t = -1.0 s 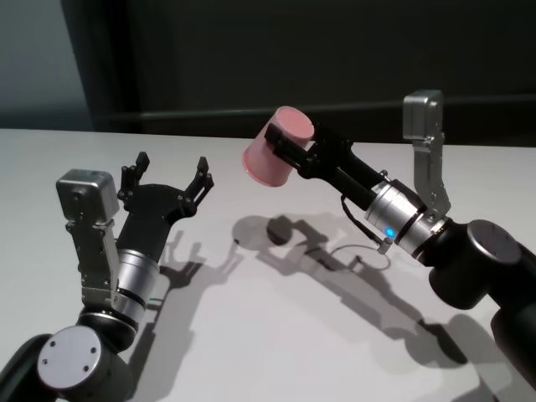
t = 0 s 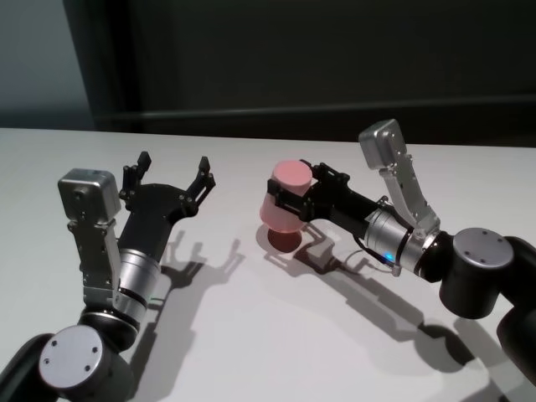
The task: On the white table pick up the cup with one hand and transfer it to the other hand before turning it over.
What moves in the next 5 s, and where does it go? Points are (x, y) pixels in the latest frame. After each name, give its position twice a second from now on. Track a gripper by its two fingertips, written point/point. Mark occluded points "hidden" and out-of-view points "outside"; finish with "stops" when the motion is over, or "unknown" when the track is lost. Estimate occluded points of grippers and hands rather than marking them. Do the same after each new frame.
pink plastic cup: (286, 198) (285, 207) (284, 213) (283, 216) (282, 221) stops
robot's right gripper: (269, 182)/(296, 165) (268, 194)/(295, 176) (267, 199)/(293, 181) (266, 202)/(293, 184) (265, 204)/(294, 185) (261, 196)/(296, 176) (273, 164)/(312, 146) (311, 144)/(356, 129) (343, 150)/(391, 137) (363, 163)/(414, 149) (375, 176)/(427, 162)

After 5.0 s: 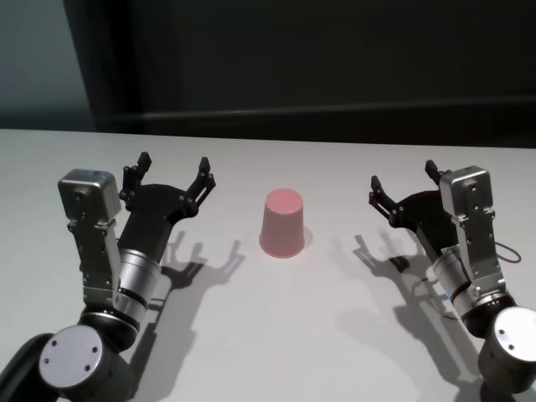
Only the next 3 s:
robot's right gripper: (375, 176)/(427, 162) (381, 187)/(433, 173) stops

